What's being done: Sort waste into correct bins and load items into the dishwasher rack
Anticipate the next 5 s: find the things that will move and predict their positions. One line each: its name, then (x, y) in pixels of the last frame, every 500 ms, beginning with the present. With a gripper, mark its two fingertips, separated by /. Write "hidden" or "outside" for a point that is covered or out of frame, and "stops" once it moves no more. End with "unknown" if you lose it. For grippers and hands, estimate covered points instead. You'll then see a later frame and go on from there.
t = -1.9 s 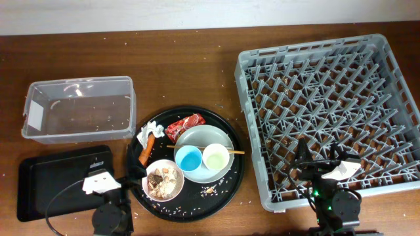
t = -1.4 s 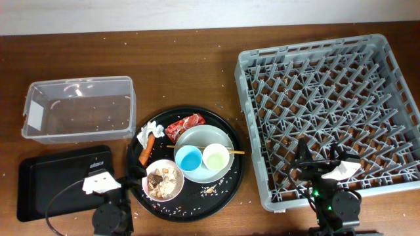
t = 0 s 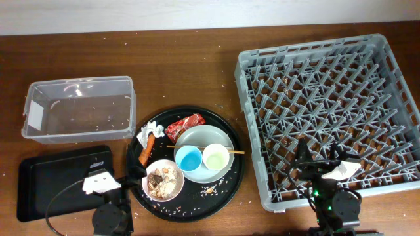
blue cup: (188, 159) (188, 159) (188, 159) (189, 159) (191, 159) (193, 159) (240, 136) (262, 141) (368, 153) (358, 164) (358, 164)
white cup: (216, 157) (216, 157) (216, 157) (216, 157) (218, 157) (219, 157) (219, 157) (219, 157) (219, 157) (219, 156) (221, 142)
wooden chopstick: (205, 149) (205, 149) (205, 149) (206, 149) (206, 149) (207, 148) (207, 148) (207, 148) (207, 148) (207, 145) (206, 133)
robot's left gripper: (95, 156)/(129, 145) (95, 156)/(129, 145) (95, 156)/(129, 145) (114, 150)/(148, 147) (127, 130)/(164, 133) (183, 160)/(183, 160) (238, 128)/(238, 128) (235, 108)/(243, 135) (226, 111)/(239, 134) (190, 148)/(212, 156) (199, 113)/(199, 113)
robot's right gripper: (303, 139)/(332, 145) (303, 139)/(332, 145) (303, 139)/(332, 145) (295, 141)/(324, 143) (281, 127)/(312, 130) (277, 136)/(307, 141) (256, 141)/(264, 118) (257, 141)/(260, 129) (364, 146)/(379, 163) (313, 120)/(340, 131) (295, 132)/(317, 136)

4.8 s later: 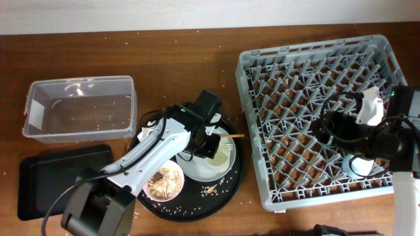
white cup: (218, 155) (225, 123) (272, 100) (388, 152) stops
wooden chopstick: (206, 136) (205, 128) (205, 128) (205, 128) (205, 128) (205, 128) (214, 126) (242, 123) (259, 122) stops
robot's left gripper: (207, 150)/(207, 150) (212, 112)/(212, 112) (215, 110)/(215, 118) (214, 108)/(216, 117) (176, 133)/(194, 136) (112, 133)/(150, 127) stops
robot's right gripper: (311, 125)/(338, 137) (245, 141)/(246, 114) (262, 121)/(270, 110) (386, 137)/(399, 161) (280, 125)/(304, 123) (202, 132)/(209, 117) (209, 120)/(209, 120) (252, 114)/(269, 109) (206, 164)/(216, 150) (202, 156)/(209, 143) (207, 148)/(207, 147)

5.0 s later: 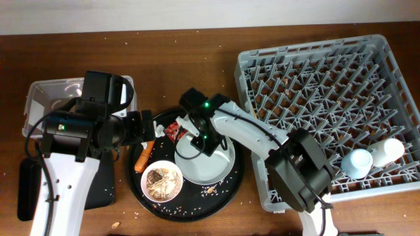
white plastic fork: (207, 149) (204, 160) (205, 163) (204, 164) (207, 162) (209, 155) (217, 147) (235, 135) (253, 123) (261, 118) (261, 118)
robot's left gripper: (111, 133)/(150, 127) (111, 133)/(150, 127) (111, 133)/(150, 127) (111, 133)/(150, 127) (111, 133)/(150, 127) (111, 133)/(150, 127) (111, 133)/(150, 127) (111, 133)/(150, 127) (111, 133)/(150, 127) (178, 143)/(195, 145) (62, 162)/(106, 142)
robot's right gripper: (207, 148)/(207, 147) (200, 168)/(210, 159) (205, 166)/(215, 158) (206, 157)/(208, 156) (207, 173)/(210, 170) (213, 168)/(222, 156) (204, 136)/(206, 133) (250, 109)/(270, 103) (310, 125)/(359, 106) (310, 124)/(358, 105) (215, 145)/(244, 136)

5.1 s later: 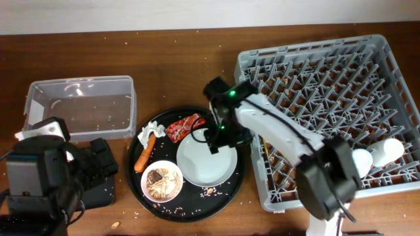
grey plate: (207, 157) (209, 155) (225, 144) (322, 73) (318, 94) hidden (318, 94) stops
red wrapper: (185, 127) (185, 127) (187, 127) (187, 127) (187, 127) (187, 128) (178, 123) (158, 118) (133, 117) (113, 116) (114, 117)
crumpled white tissue: (150, 133) (150, 133) (153, 132) (153, 132) (153, 132) (153, 132) (153, 132) (153, 134) (154, 136) (146, 135) (111, 121)
robot's left gripper: (62, 163)/(106, 143) (62, 166)/(106, 147) (62, 167)/(106, 147) (62, 167)/(106, 147) (62, 166)/(106, 146) (146, 122)/(175, 122) (185, 126)/(185, 126) (82, 105)/(109, 95) (149, 140)/(162, 141) (158, 121)/(158, 121) (128, 109)/(157, 106)
robot's right gripper: (212, 152)/(235, 145) (215, 145)/(233, 138) (225, 143)/(225, 143) (370, 65)/(371, 65) (294, 87)/(333, 91) (272, 112)/(312, 104) (312, 151)/(359, 138) stops

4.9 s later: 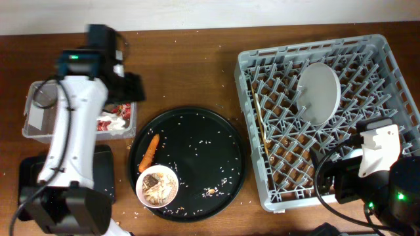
carrot: (149, 153) (150, 154) (116, 153) (103, 172) (89, 190) (87, 193) stops
pale pink bowl: (157, 186) (157, 186) (161, 187) (163, 187) (164, 186) (95, 175) (85, 157) (86, 155) (115, 125) (275, 97) (297, 121)
rice and food scraps: (158, 188) (158, 188) (163, 188) (164, 188) (165, 187) (93, 178) stops
robot's left gripper: (107, 101)/(138, 94) (146, 153)/(162, 153) (114, 146)/(119, 144) (80, 170)/(99, 149) (183, 191)/(188, 192) (113, 156)/(113, 156) (87, 151)/(87, 151) (88, 142)/(88, 142) (110, 106)/(110, 106) (293, 105)/(293, 105) (271, 90)/(279, 96)

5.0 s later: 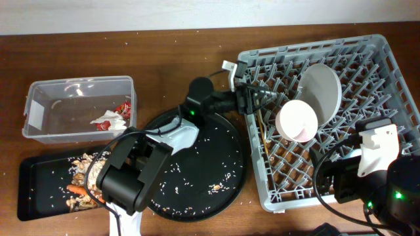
pale pink bowl: (297, 121) (295, 120) (295, 121) hidden (299, 91) (282, 103) (269, 125) stops
robot's left gripper: (271, 90)/(279, 96) (90, 134)/(124, 121) (82, 137)/(118, 125) (82, 137)/(118, 125) (82, 137)/(117, 125) (82, 137)/(117, 125) (82, 137)/(117, 125) (81, 137)/(117, 125) (81, 138)/(117, 125) (85, 137)/(124, 128) (114, 145)/(152, 152)
robot's right gripper: (311, 150)/(359, 138) (290, 133)/(333, 127) (311, 134)/(314, 136) (327, 89)/(328, 89) (296, 83)/(296, 83) (281, 95)/(282, 94) (239, 132)/(282, 118) (308, 107)/(351, 106) (294, 143)/(327, 141) stops

